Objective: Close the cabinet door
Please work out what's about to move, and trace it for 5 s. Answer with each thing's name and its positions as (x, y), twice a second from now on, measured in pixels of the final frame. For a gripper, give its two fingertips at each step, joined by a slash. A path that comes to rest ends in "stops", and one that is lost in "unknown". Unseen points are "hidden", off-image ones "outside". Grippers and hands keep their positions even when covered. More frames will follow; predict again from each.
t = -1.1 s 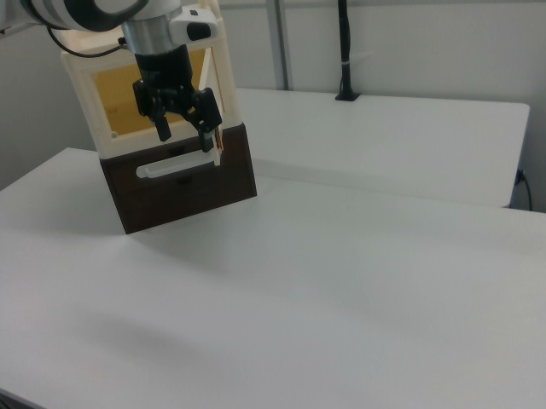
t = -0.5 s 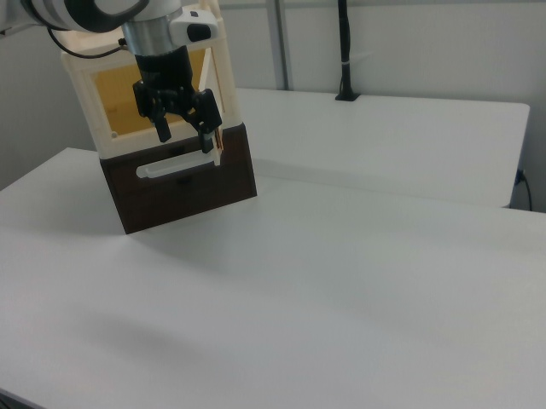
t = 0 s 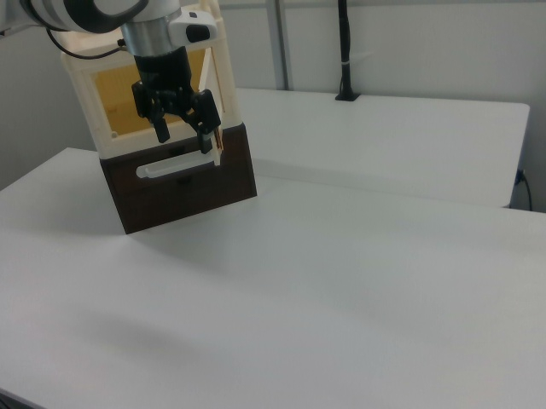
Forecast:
cream cabinet door with copper handle: (213, 105) (213, 105) (213, 105) (213, 105) (213, 105) (213, 105) (213, 105) (200, 104) (177, 103) (168, 100) (163, 97)
gripper: (207, 151)/(168, 142) (207, 151)/(168, 142) (207, 152)/(168, 142) (208, 151)/(169, 142) (227, 138)/(204, 132) (259, 113)/(259, 112) (267, 136)/(267, 136) (243, 135)/(243, 135) (208, 128)/(208, 128) (174, 108)/(174, 108) (165, 100)/(165, 100)

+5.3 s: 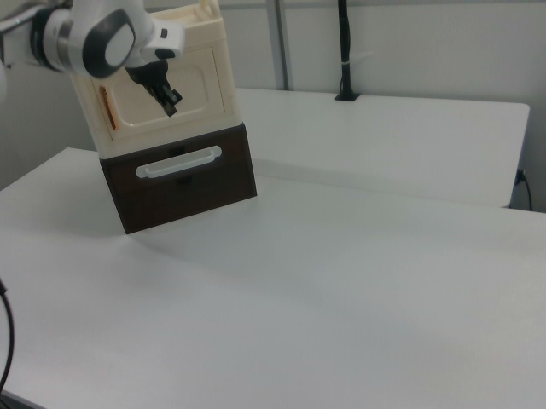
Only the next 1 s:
gripper: (173, 113)/(172, 113) (157, 123)/(144, 115) (170, 130)/(136, 117)

